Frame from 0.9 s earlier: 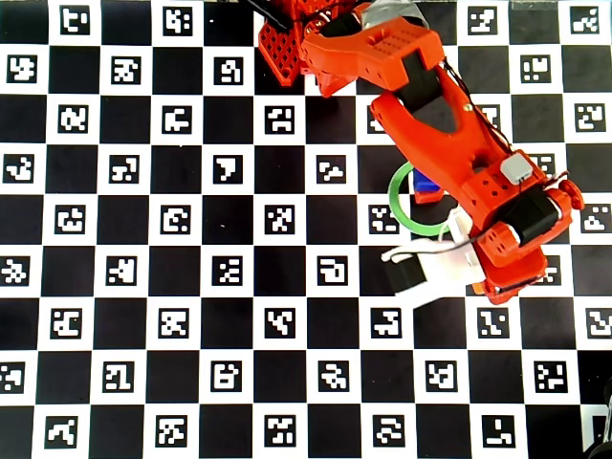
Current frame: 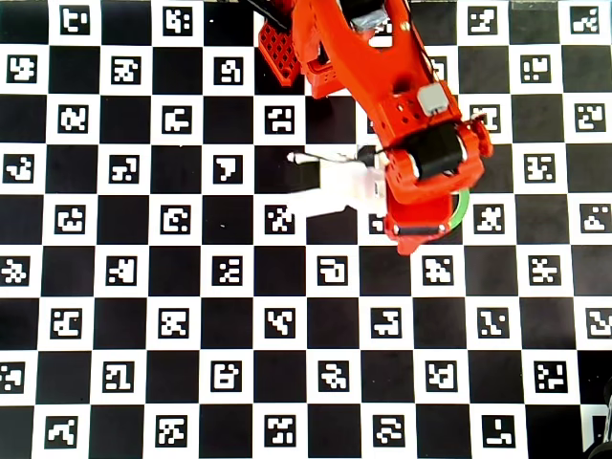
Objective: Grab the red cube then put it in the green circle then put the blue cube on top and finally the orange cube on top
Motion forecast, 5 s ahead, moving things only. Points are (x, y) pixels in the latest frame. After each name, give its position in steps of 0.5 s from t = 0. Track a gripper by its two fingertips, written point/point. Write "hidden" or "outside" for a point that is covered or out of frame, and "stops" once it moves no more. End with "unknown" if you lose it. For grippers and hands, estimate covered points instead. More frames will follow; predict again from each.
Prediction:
orange cube: (400, 224) (387, 179) (417, 166) (438, 163) (435, 174) (430, 173) (431, 172) (432, 172) stops
red robot gripper: (404, 253)/(403, 214) (394, 208)/(391, 169) (422, 191)/(420, 155) (440, 188)/(440, 153) (439, 200)/(437, 163) (434, 199)/(433, 162) (435, 198)/(434, 162) (435, 198)/(434, 161) (436, 195)/(435, 159) (433, 201)/(435, 158) (428, 212)/(433, 157)

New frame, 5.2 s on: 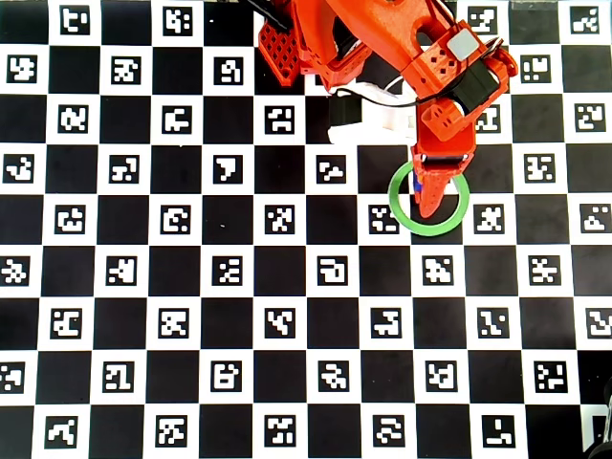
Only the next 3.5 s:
red robot gripper: (426, 216)/(432, 156) (439, 213)/(439, 149) (393, 218)/(390, 157) (358, 211)/(353, 164) (331, 196)/(324, 169) (303, 181)/(295, 175) (298, 173)/(292, 169) (310, 172)/(304, 170)

